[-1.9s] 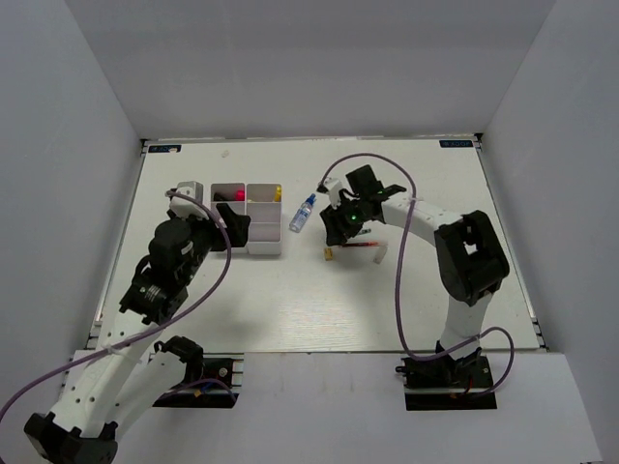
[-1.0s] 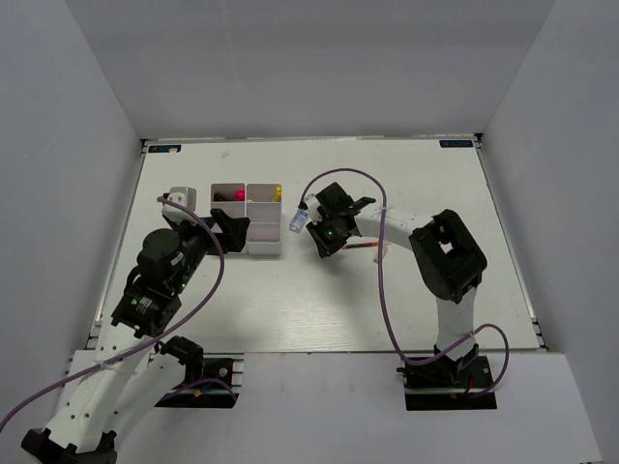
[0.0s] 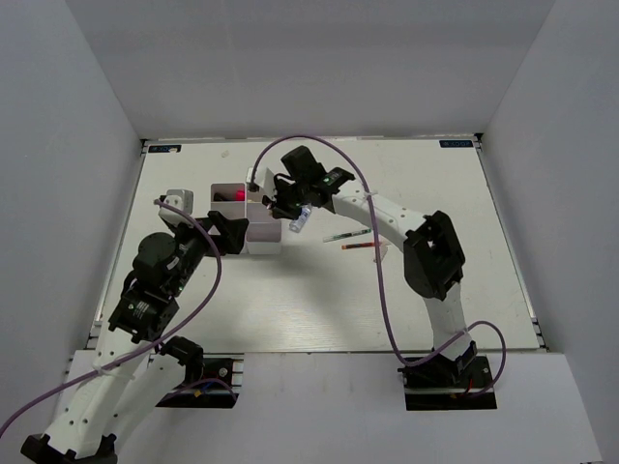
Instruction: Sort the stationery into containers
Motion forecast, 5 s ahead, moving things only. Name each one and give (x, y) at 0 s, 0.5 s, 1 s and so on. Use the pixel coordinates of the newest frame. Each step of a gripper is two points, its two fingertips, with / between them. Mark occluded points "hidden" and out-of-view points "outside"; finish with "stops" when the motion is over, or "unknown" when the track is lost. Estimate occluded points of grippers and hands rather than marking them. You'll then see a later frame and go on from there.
small tan eraser: (270, 206) hidden (256, 219) stops
robot's left gripper: (214, 217)/(246, 219) (214, 217)/(246, 219) (215, 217)/(246, 221) (243, 222)/(254, 226) (249, 227)/(269, 235) stops
robot's right gripper: (275, 215)/(275, 213) (268, 220)/(270, 205) (270, 216)/(272, 205) (342, 237)/(344, 227) (393, 277)/(386, 257) (388, 262)/(376, 246) (387, 256)/(377, 245) (386, 256)/(375, 245) (382, 255)/(373, 247) (383, 260)/(374, 253) (369, 263)/(365, 260)

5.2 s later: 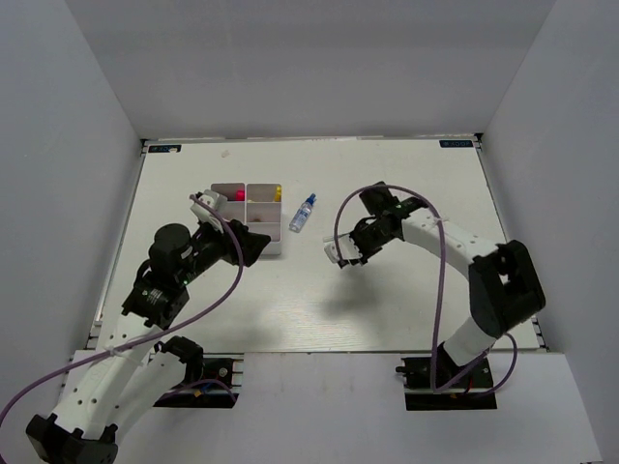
robot's left gripper: (248, 227)/(269, 236) (233, 221)/(256, 231) (228, 220)/(251, 230) (228, 220)/(255, 230) (249, 220)/(271, 229) (303, 192)/(320, 196) (302, 191)/(323, 199) (295, 197)/(315, 205) (298, 202)/(314, 209) (302, 208)/(310, 212) (309, 210)/(319, 215)
robot's right gripper: (351, 255)/(348, 250) (290, 216)/(290, 210) (263, 212)/(263, 206) (264, 221)/(266, 202) (309, 190)/(315, 179) (370, 197)/(389, 188) (381, 192)/(401, 184) (381, 194)/(400, 185) (380, 196)/(400, 186) (380, 197)/(399, 187) (385, 198)/(397, 192)

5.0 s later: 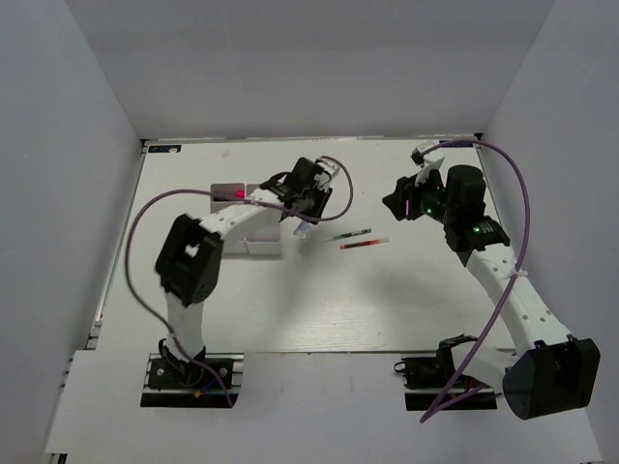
clear bottle with blue cap: (308, 220) hidden hidden hidden hidden (215, 215) hidden hidden hidden hidden hidden
robot's left gripper: (308, 212)/(318, 217) (276, 194)/(288, 197) (215, 206)/(227, 201) (205, 217)/(214, 209) (212, 220)/(221, 211) (213, 222)/(221, 213) (213, 222)/(221, 213) (211, 224)/(222, 210) (208, 206)/(233, 180) (256, 218)/(287, 225) (258, 239)/(286, 254)
robot's right gripper: (384, 198)/(397, 191) (386, 197)/(388, 195) (383, 199)/(384, 198) (381, 202)/(382, 201) (381, 203)/(382, 201) (380, 204)/(383, 202) (380, 205)/(383, 202) (380, 205)/(384, 202) (371, 226)/(373, 222) (360, 251)/(359, 237) (351, 237)/(350, 230)

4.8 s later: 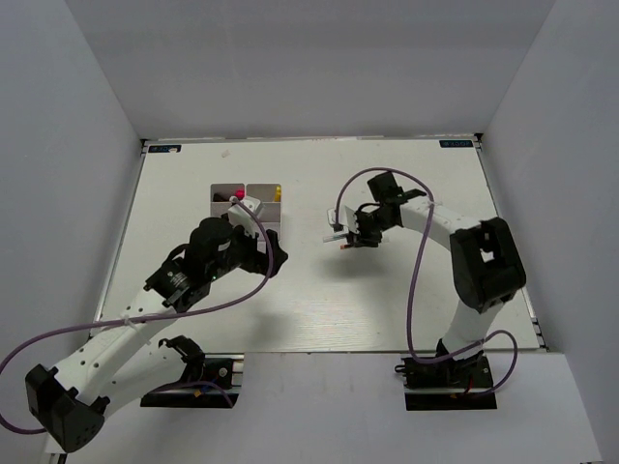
green pen: (347, 235) (347, 235) (347, 235) (347, 235) (347, 237) (321, 222) (280, 216) (254, 219) (253, 231) (260, 239) hidden
robot's left gripper: (258, 242)/(286, 254) (259, 239)/(286, 254) (258, 238)/(286, 254) (257, 237)/(284, 253) (256, 236)/(283, 252) (249, 234)/(276, 253) (252, 234)/(276, 261) (255, 236)/(277, 264) (255, 236)/(277, 263) (256, 236)/(278, 263) (284, 242)/(291, 249)
robot's right gripper: (354, 246)/(353, 235) (350, 240)/(349, 234) (342, 244)/(340, 233) (336, 237)/(334, 228) (339, 241)/(339, 241) (317, 227)/(317, 227) (266, 206)/(266, 206) (244, 217)/(244, 217) (242, 224)/(242, 223) (253, 223)/(251, 216) (314, 201)/(315, 198)

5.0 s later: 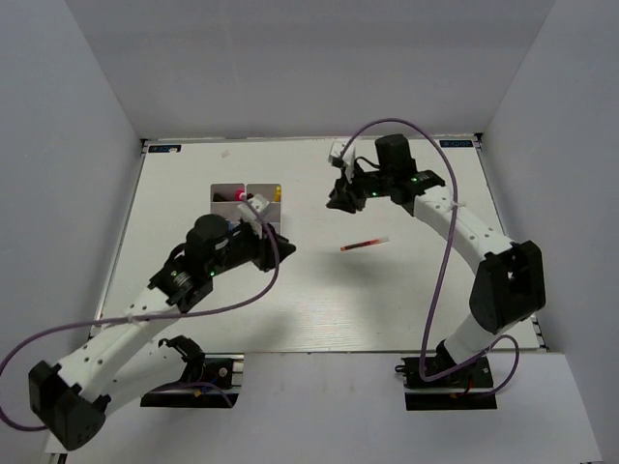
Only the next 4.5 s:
red pen: (365, 244) (365, 244) (365, 244) (359, 242) (325, 230) (290, 219) (257, 218) hidden hidden hidden
robot's left gripper: (289, 240)/(296, 247) (300, 229)/(319, 243) (289, 222)/(309, 238) (279, 222)/(300, 240) (273, 221)/(294, 241) (273, 225)/(290, 251) stops
robot's right gripper: (325, 205)/(328, 197) (360, 243)/(361, 227) (359, 253)/(357, 236) (352, 250)/(350, 239) (344, 256)/(344, 256) (279, 217)/(279, 217) (242, 216)/(242, 215) (239, 221)/(239, 220) (247, 223)/(245, 217) (268, 227)/(265, 209)

